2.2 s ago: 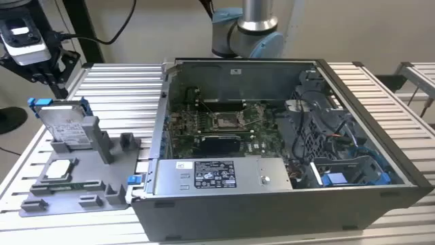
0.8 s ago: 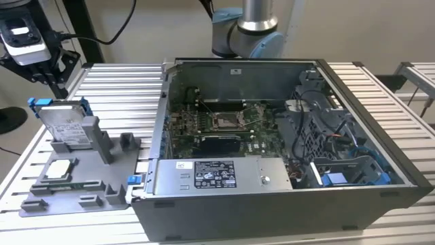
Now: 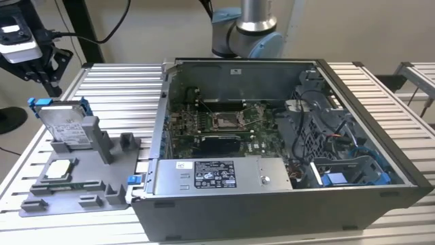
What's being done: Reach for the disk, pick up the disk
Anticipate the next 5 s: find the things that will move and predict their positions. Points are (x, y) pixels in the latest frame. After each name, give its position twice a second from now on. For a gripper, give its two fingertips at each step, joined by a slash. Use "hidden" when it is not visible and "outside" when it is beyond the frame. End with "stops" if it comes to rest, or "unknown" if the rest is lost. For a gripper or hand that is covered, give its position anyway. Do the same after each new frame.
gripper: (61, 102)/(61, 102) (54, 102)/(54, 102) (47, 101)/(47, 101) (43, 101)/(43, 101) (41, 101)/(41, 101) stops

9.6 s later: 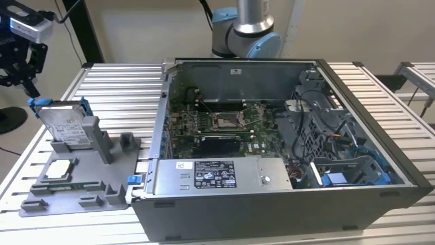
gripper: (38, 102)/(38, 102) (38, 102)/(38, 102) (38, 102)/(38, 102) (39, 102)/(39, 102) (39, 102)/(39, 102) (39, 102)/(39, 102) (40, 102)/(40, 102) (42, 102)/(42, 102) (42, 102)/(42, 102) (42, 102)/(42, 102) (50, 84)/(28, 111)

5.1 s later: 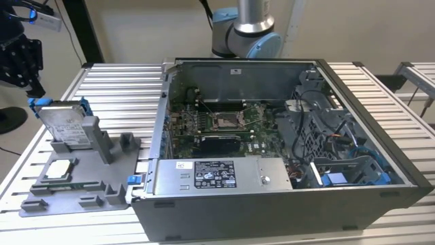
gripper: (50, 84)/(28, 111) (50, 84)/(28, 111) (50, 84)/(28, 111) (50, 84)/(28, 112) (50, 86)/(29, 113) (51, 88)/(32, 115) (54, 89)/(36, 116) (56, 93)/(38, 119) (57, 96)/(39, 122) (58, 99)/(41, 125) (59, 102)/(43, 129)

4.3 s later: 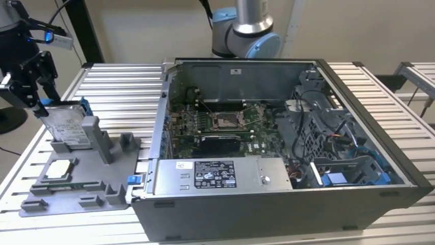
gripper: (58, 98)/(40, 124) (59, 101)/(43, 127) (60, 104)/(45, 130) (61, 107)/(46, 133) (62, 110)/(47, 136) (63, 112)/(49, 139) (64, 115)/(50, 142) (64, 115)/(50, 142) (60, 132)/(60, 132) stops

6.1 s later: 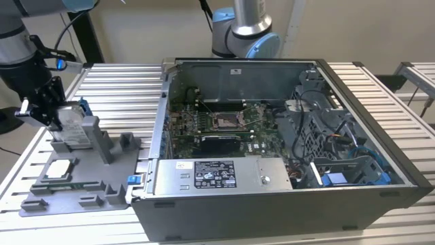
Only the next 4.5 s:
hard disk in blue caddy: (67, 125) (66, 123) (64, 120) (63, 116) (62, 113) (60, 110) (59, 107) (58, 104) (57, 101) (56, 99)
gripper: (60, 132)/(60, 132) (59, 130)/(59, 130) (57, 127)/(57, 127) (56, 124)/(56, 124) (54, 121)/(54, 121) (52, 118)/(52, 118) (51, 115)/(51, 115) (49, 112)/(49, 112) (48, 109)/(48, 109) (46, 106)/(46, 106)

